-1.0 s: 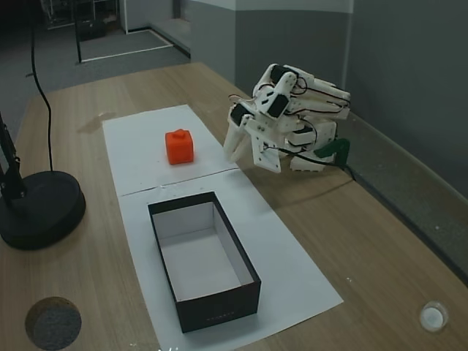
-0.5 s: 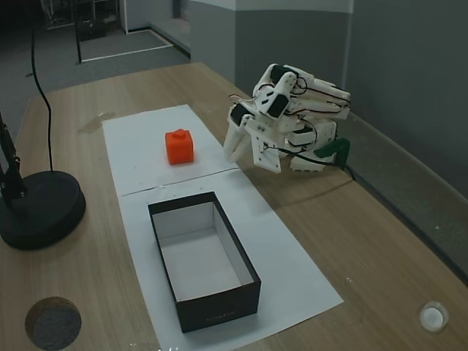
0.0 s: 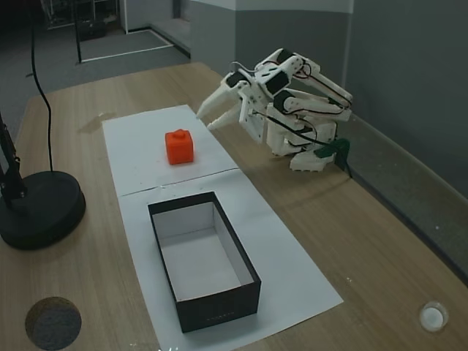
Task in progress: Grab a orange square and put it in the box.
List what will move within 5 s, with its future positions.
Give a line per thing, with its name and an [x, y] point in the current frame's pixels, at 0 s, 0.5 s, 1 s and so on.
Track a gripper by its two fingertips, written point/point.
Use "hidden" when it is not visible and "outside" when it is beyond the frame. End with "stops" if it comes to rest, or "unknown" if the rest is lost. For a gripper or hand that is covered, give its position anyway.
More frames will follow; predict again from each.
orange cube with knob: [179, 147] [179, 147] [179, 147] [179, 147] [179, 147] [176, 104] [186, 109] [198, 172] [209, 189] [209, 204] [206, 222]
white robot gripper: [197, 118]/[208, 128] [184, 37]/[201, 80] [177, 73]/[197, 104] [170, 110]/[193, 128] [164, 146]/[189, 151] [165, 98]/[191, 106] [178, 104]/[202, 109] [188, 174]/[211, 168] [201, 193]/[221, 184] [206, 140]/[221, 135] [209, 72]/[217, 72]

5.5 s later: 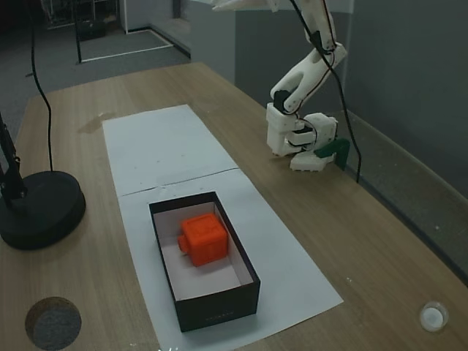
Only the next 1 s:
white robot gripper: [212, 4]/[213, 10] [221, 22]/[221, 28] [230, 40]/[229, 46]

